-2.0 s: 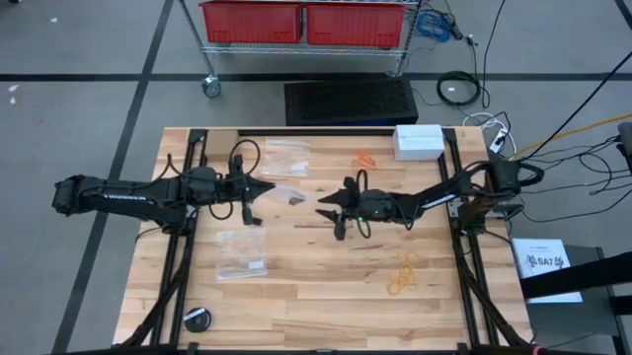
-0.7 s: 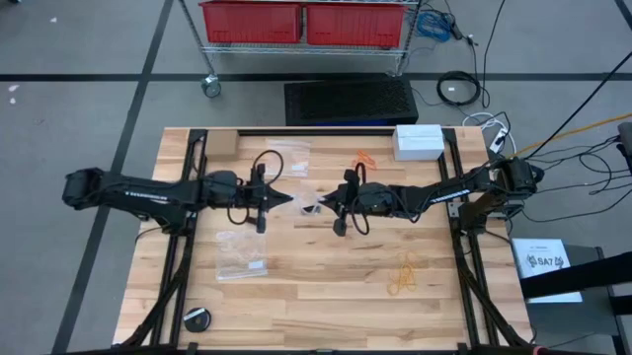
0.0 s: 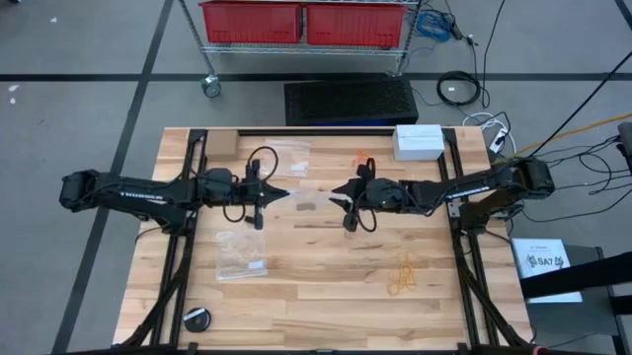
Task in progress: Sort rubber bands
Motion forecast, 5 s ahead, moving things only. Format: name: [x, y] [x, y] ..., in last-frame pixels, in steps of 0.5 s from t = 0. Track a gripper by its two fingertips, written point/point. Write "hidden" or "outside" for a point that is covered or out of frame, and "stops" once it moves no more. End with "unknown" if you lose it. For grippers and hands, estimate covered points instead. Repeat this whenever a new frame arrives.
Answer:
clear plastic zip bag: [310, 201] [288, 174] [270, 171] [263, 171] [263, 171] [264, 171] [266, 182] stops
black rubber band: [254, 220] [254, 220] [254, 220] [254, 220] [255, 221] [253, 224] [267, 189] [271, 178] [272, 177] hidden hidden
black rubber band: [306, 206] [285, 180] [270, 179] [263, 178] [263, 178] [263, 178] [266, 189] stops
robot's left gripper: [289, 192]/[289, 192] [266, 169]/[266, 169] [245, 163]/[245, 163] [243, 163]/[243, 163] [243, 163]/[243, 163] [244, 164]/[244, 164] [250, 174]/[250, 174] stops
robot's right gripper: [329, 198]/[332, 192] [320, 215]/[322, 204] [274, 231]/[277, 217] [253, 226]/[258, 211] [256, 223]/[259, 214] [251, 224]/[251, 223] [271, 181]/[271, 181] [277, 167]/[277, 167] [277, 172]/[277, 172] [277, 168]/[277, 168] [276, 174]/[276, 174]

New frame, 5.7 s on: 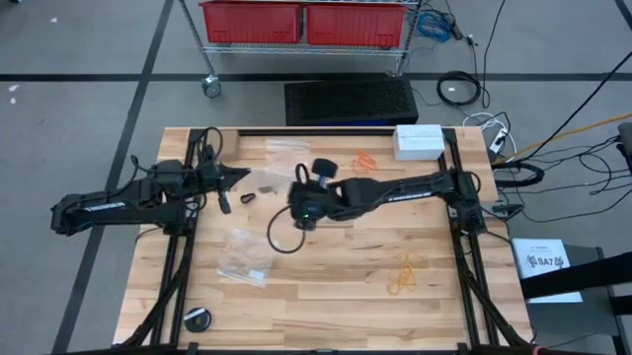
black rubber band: hidden hidden hidden hidden hidden hidden hidden [289, 183] [284, 175] [280, 177] [282, 172]
robot's right gripper: [301, 187]/[301, 187] [322, 223]/[322, 223] [321, 227]/[323, 216] [332, 238]/[331, 221] [331, 232]/[327, 221] [325, 227]/[323, 222] [321, 220]/[321, 220] [297, 186]/[297, 186] [289, 172]/[289, 172] [286, 173]/[286, 173] [288, 167]/[288, 167]

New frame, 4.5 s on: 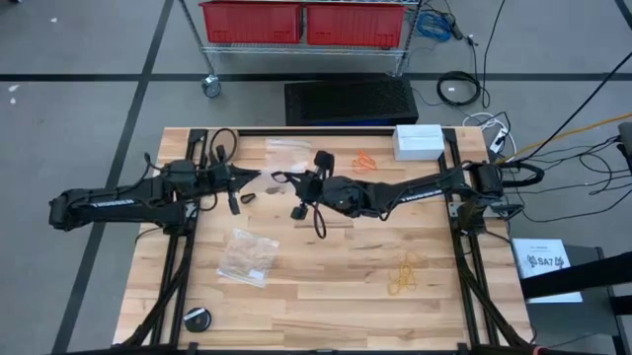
black rubber band: [280, 177] [282, 172] [282, 173] [282, 175] [282, 172] [282, 174] [281, 176] [310, 200] hidden hidden hidden
robot's right gripper: [286, 173]/[286, 173] [288, 167]/[288, 167] [289, 168]/[289, 168] [288, 172]/[288, 172] [289, 169]/[289, 169] [289, 169]/[289, 169] [287, 173]/[287, 173] [316, 196]/[316, 196] [333, 225]/[333, 225] [337, 224]/[338, 219] [340, 226]/[343, 213]

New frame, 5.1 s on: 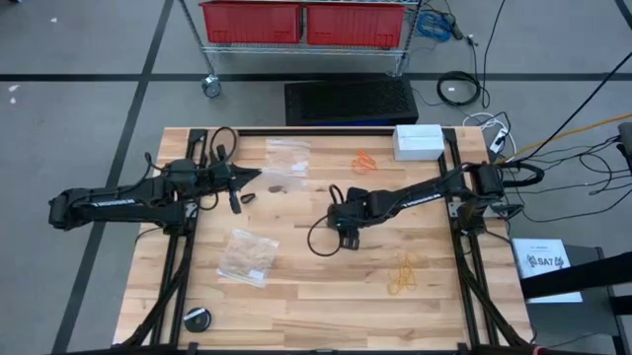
clear plastic zip bag: [279, 183] [279, 183] [280, 184] [281, 185] [281, 185] [284, 188] [286, 191] [288, 193] [288, 189] [271, 176] [253, 166]
black rubber band: hidden hidden hidden hidden hidden hidden hidden hidden [289, 193] [270, 183] [248, 174]
black rubber band: [276, 189] [276, 189] [276, 190] [276, 191] [276, 192] [277, 196] [278, 199] [281, 200] [285, 194] [272, 179] [256, 169]
robot's left gripper: [262, 171]/[262, 171] [262, 171]/[262, 171] [262, 173]/[262, 173] [264, 175]/[264, 175] [264, 175]/[264, 175] [265, 175]/[265, 175] [275, 180]/[275, 180] [276, 180]/[276, 180] [275, 179]/[275, 179] [253, 164]/[253, 164] [233, 156]/[233, 156]
robot's right gripper: [342, 228]/[345, 215] [342, 228]/[342, 226] [314, 218]/[314, 218] [304, 190]/[304, 190] [300, 184]/[300, 184] [300, 181]/[300, 181] [291, 183]/[291, 182] [294, 194]/[295, 188] [302, 196]/[304, 182] [311, 231]/[311, 217] [267, 219]/[267, 206]

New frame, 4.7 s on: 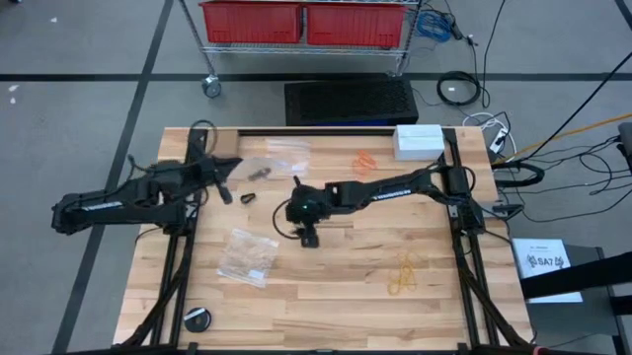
black rubber band: [248, 198] [248, 198] [248, 198] [247, 199] [247, 205] [254, 200] [265, 169] stops
robot's right gripper: [291, 232]/[290, 218] [257, 209]/[259, 196] [251, 201]/[254, 190] [251, 199]/[252, 193] [253, 204]/[253, 204] [264, 199]/[264, 199] [276, 162]/[276, 162] [276, 166]/[276, 166] stops

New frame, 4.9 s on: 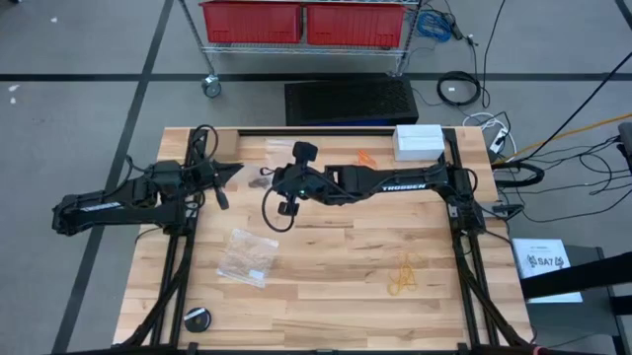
black rubber band: [257, 183] [253, 182] [255, 181] [261, 184] [260, 182] [259, 181] [255, 178] [264, 182] [273, 187] [266, 181] [265, 186]
black rubber band: [267, 171] [269, 170] [273, 172] [273, 176] [274, 170] [274, 170] [274, 173] hidden hidden hidden [315, 238]
black rubber band: [263, 181] [260, 181] [260, 181] [265, 183] [265, 182] [265, 181] [260, 178] [268, 182] [278, 184] [273, 180] [272, 184]
robot's right gripper: [277, 171]/[277, 171] [278, 170]/[278, 170] [281, 167]/[281, 167] [281, 172]/[281, 172] [284, 170]/[284, 170] [284, 172]/[284, 172] [284, 171]/[284, 171] [280, 177]/[280, 177] [317, 216]/[317, 216] [324, 237]/[325, 234] [308, 212]/[311, 199]

